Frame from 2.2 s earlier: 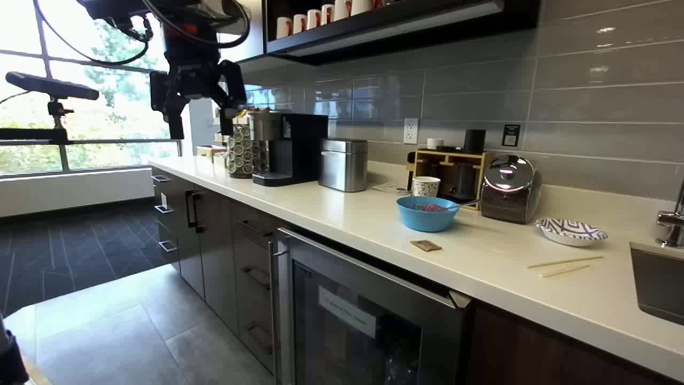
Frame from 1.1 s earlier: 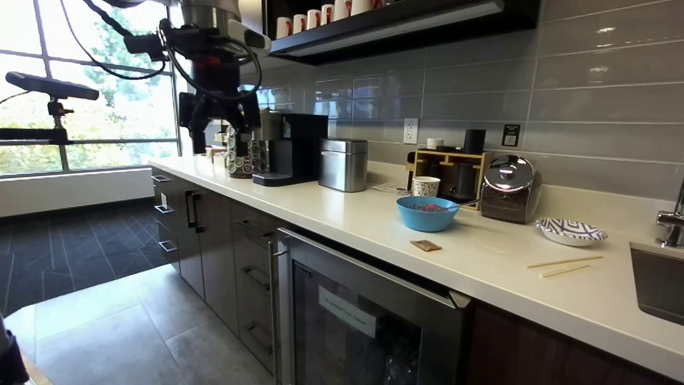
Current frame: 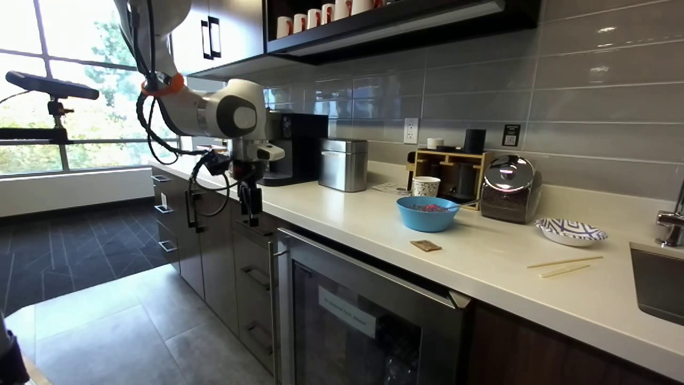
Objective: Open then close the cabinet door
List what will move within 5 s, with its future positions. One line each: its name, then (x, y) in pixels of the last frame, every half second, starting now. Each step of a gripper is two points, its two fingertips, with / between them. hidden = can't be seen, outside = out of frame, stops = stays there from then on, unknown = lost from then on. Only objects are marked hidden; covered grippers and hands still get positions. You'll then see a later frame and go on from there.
gripper: (255, 225)/(246, 215) (256, 235)/(247, 225) (258, 238)/(249, 227) (269, 247)/(259, 236) (274, 249)/(263, 239) (280, 252)/(270, 242) (278, 256)/(273, 251) (278, 258)/(273, 254) (275, 253)/(273, 247) stops

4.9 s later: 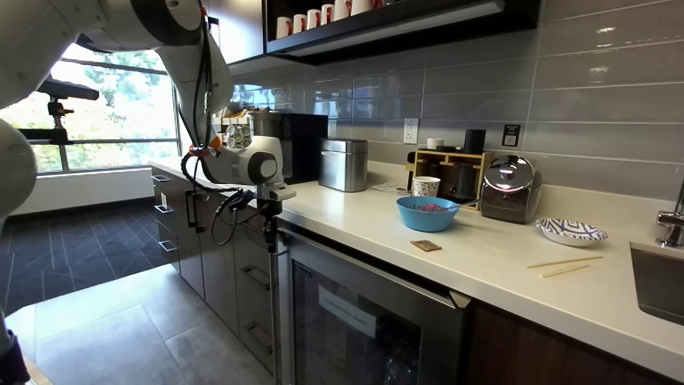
glass-front mini fridge door: (363, 323) (363, 323) (359, 324) (347, 327) (338, 330) (332, 332) (331, 333) (327, 335) (324, 336) (320, 337) (318, 338)
gripper: (273, 251)/(273, 249) (272, 251)/(272, 250) (269, 252)/(269, 251) (237, 266)/(237, 265) (219, 278)/(217, 276) (202, 290)/(199, 288) (202, 290)/(199, 288) (193, 297)/(190, 296) (182, 307)/(178, 305) (175, 313)/(170, 312) (171, 317)/(166, 316)

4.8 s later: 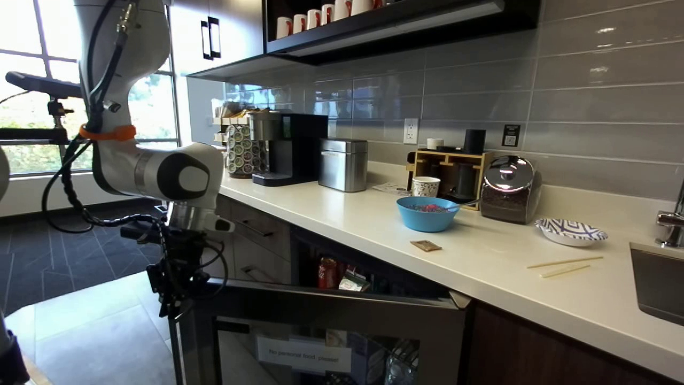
glass-front mini fridge door: (318, 338) (318, 338) (318, 338) (320, 337) (321, 337) (330, 334) (340, 330) (350, 326) (356, 325) (361, 324) (365, 323)
gripper: (172, 316)/(167, 315) (170, 318)/(166, 317) (170, 318)/(166, 317) (170, 318)/(166, 317) (174, 315)/(169, 314) (191, 300)/(187, 299) (217, 280)/(214, 279) (246, 264)/(243, 263) (269, 253)/(267, 252) (276, 251)/(275, 250) (283, 255)/(275, 249)

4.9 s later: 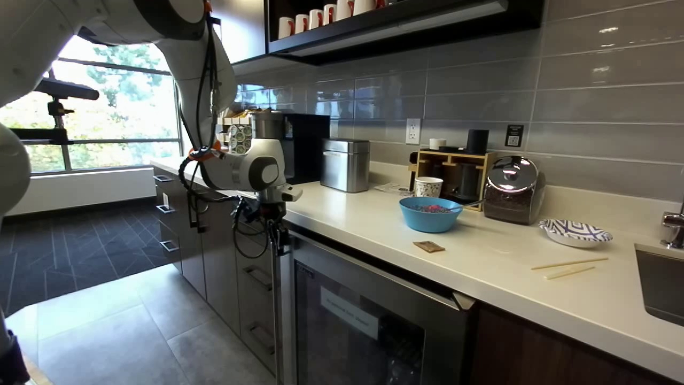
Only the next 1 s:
gripper: (281, 254)/(276, 249) (273, 258)/(253, 250) (239, 260)/(212, 251)

